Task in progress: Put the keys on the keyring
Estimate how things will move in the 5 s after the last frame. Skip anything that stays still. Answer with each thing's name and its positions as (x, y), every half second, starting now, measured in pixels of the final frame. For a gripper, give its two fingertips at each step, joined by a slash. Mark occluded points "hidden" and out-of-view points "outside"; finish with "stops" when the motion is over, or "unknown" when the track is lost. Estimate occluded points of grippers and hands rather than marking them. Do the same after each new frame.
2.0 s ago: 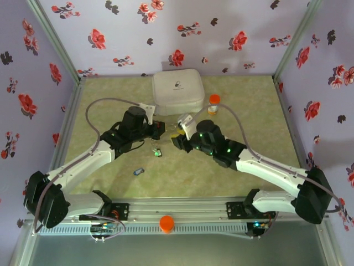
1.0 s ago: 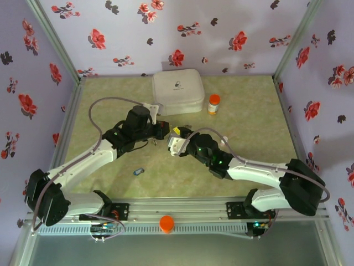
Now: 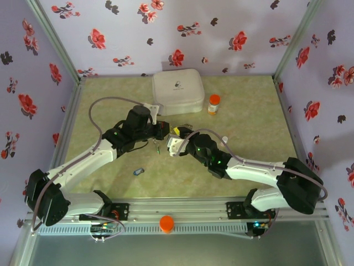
large metal keyring: (172, 130) (172, 131) (173, 132) (176, 134) (180, 140) (178, 153) (178, 155) (178, 156) (178, 154) stops
key with green tag: (158, 150) (157, 147) (158, 148) (165, 151) (169, 157) (167, 170) (168, 174) (170, 177) (173, 177) (175, 180) (172, 178)
key with black tag: (158, 149) (157, 147) (158, 148) (166, 152) (171, 157) (168, 170) (169, 174) (171, 176) (174, 177) (176, 179) (173, 176)
robot's left gripper: (170, 126)/(170, 126) (170, 127)/(170, 127) (170, 127)/(170, 127) (161, 123)/(171, 124) (156, 120)/(164, 127) (169, 137)/(171, 144) (175, 144)/(176, 152) (175, 148)/(175, 155) (176, 149)/(176, 153) (176, 151)/(176, 152) (174, 150)/(174, 150)
robot's right gripper: (173, 134)/(175, 129) (175, 132)/(176, 129) (175, 131)/(175, 131) (177, 130)/(177, 130) (181, 136)/(182, 135) (182, 147)/(182, 147) (181, 149)/(181, 149) (180, 151)/(180, 151) (179, 151)/(179, 150) (179, 151)/(179, 151) (185, 148)/(186, 145)

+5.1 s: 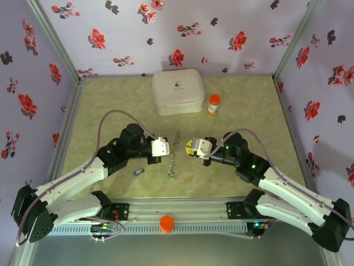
large metal keyring: (174, 154) (171, 150) (173, 149) (169, 134) (168, 126) (149, 131) (154, 145) (152, 147) (155, 152) stops
key with green tag: (171, 177) (166, 171) (169, 172) (168, 156) hidden hidden hidden hidden hidden hidden hidden
key with black tag: (172, 175) (167, 170) (170, 172) hidden hidden (136, 146) (144, 166) (145, 169) (166, 175) (155, 175) (152, 175)
robot's left gripper: (174, 149)/(174, 149) (170, 146)/(170, 146) (171, 143)/(171, 143) (167, 126)/(167, 126) (165, 120)/(165, 120) (157, 131)/(157, 131) (156, 138)/(156, 138) (151, 139)/(151, 139) (154, 143)/(154, 143) stops
robot's right gripper: (187, 147)/(187, 145) (185, 152)/(186, 150) (182, 152)/(183, 150) (167, 157)/(167, 156) (157, 149)/(158, 146) (159, 137)/(161, 135) (160, 141)/(162, 138) (164, 149)/(166, 145) (161, 149)/(162, 146) (158, 147)/(160, 144) (156, 148)/(159, 143)

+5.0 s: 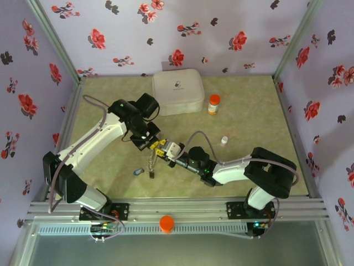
large metal keyring: (155, 151) (154, 154) (153, 154) (152, 154) (146, 147) (149, 132) (159, 138) (161, 135) (167, 138) (169, 141) (171, 143)
key with green tag: hidden hidden hidden hidden (154, 141) (166, 139) (171, 159) (154, 163) (162, 167) (167, 166) (173, 165)
key with black tag: (152, 175) (155, 175) (158, 174) (157, 175) (150, 167) (133, 150) (170, 158) (155, 161) (162, 165) (167, 164) (173, 164)
robot's left gripper: (155, 145)/(155, 145) (154, 146)/(154, 146) (153, 146)/(153, 146) (153, 146)/(153, 146) (145, 138)/(145, 138) (144, 129)/(144, 129) (157, 130)/(157, 130) (160, 127)/(160, 127) (165, 131)/(165, 131) (167, 134)/(167, 134) (168, 135)/(168, 135)
robot's right gripper: (156, 148)/(159, 143) (155, 147)/(158, 143) (154, 149)/(156, 145) (153, 150)/(156, 146) (163, 147)/(166, 143) (178, 137)/(181, 134) (191, 129)/(194, 126) (182, 136)/(183, 131) (176, 138)/(177, 133) (173, 136)/(174, 130) (170, 135)/(171, 132)

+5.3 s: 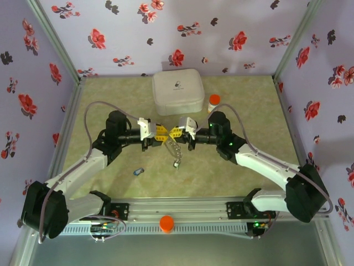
key with green tag: (176, 165) (161, 170) (169, 171) (182, 166) (187, 162) (191, 158) (179, 165) (183, 167) (183, 169) (180, 171) (180, 173)
key with black tag: (176, 164) (161, 168) (169, 170) (182, 165) (187, 161) (191, 157) (179, 164) (183, 166) (182, 168) (180, 170) (180, 172)
robot's left gripper: (168, 133)/(169, 137) (168, 134)/(169, 141) (169, 137)/(170, 141) (170, 139)/(170, 140) (170, 140)/(170, 140) (171, 137)/(171, 137) (171, 139)/(171, 139) (170, 134)/(171, 140) (167, 135)/(168, 142) (169, 141)/(169, 144) (169, 143)/(169, 143)
robot's right gripper: (170, 134)/(170, 134) (172, 138)/(172, 138) (173, 140)/(173, 140) (172, 139)/(172, 139) (178, 137)/(179, 133) (176, 140)/(177, 135) (175, 139)/(175, 136) (174, 138)/(174, 138) (174, 140)/(174, 140) (172, 142)/(172, 142) (172, 142)/(172, 142)

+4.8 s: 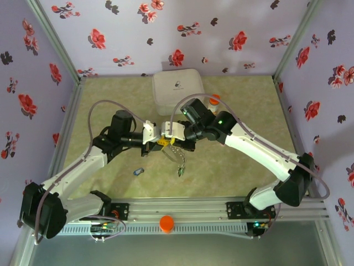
key with green tag: (180, 172) (179, 176) (172, 170) (168, 177) (165, 173) (166, 172) (166, 171) (167, 171) (169, 171) (171, 172) (163, 173)
key with black tag: (181, 171) (178, 174) (173, 169) (168, 175) (166, 172) (166, 171) (167, 170) (168, 170) (170, 171) (172, 171) (164, 172)
robot's left gripper: (169, 143)/(169, 143) (169, 140)/(169, 143) (170, 141)/(170, 141) (170, 139)/(170, 139) (169, 137)/(169, 137) (166, 135)/(167, 143) (168, 139)/(168, 145) (169, 144)/(169, 144) (169, 143)/(169, 143) (170, 141)/(170, 141) (169, 139)/(170, 144)

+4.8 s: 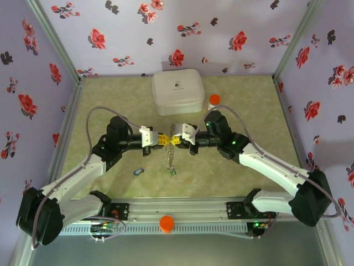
large metal keyring: (171, 146) (170, 150) (171, 151) (168, 148) (156, 132) (131, 123) (118, 123) (116, 124) stops
key with green tag: (172, 173) (167, 174) (173, 175) (170, 173) (159, 155) (139, 139) hidden hidden hidden hidden hidden
key with black tag: (173, 172) (168, 172) (174, 174) (170, 171) (159, 154) (139, 138) hidden hidden hidden hidden hidden
robot's left gripper: (170, 141)/(170, 141) (169, 142)/(169, 146) (170, 145)/(170, 146) (168, 142)/(168, 142) (156, 122)/(156, 122) (124, 114)/(124, 114) (107, 118)/(107, 118) (105, 120)/(105, 120) stops
robot's right gripper: (172, 141)/(172, 141) (173, 144)/(173, 143) (172, 146)/(172, 146) (175, 146)/(176, 137) (181, 126)/(187, 120) (158, 146)/(163, 139) (138, 156)/(142, 152) (137, 166)/(142, 162) (139, 170)/(144, 166) stops

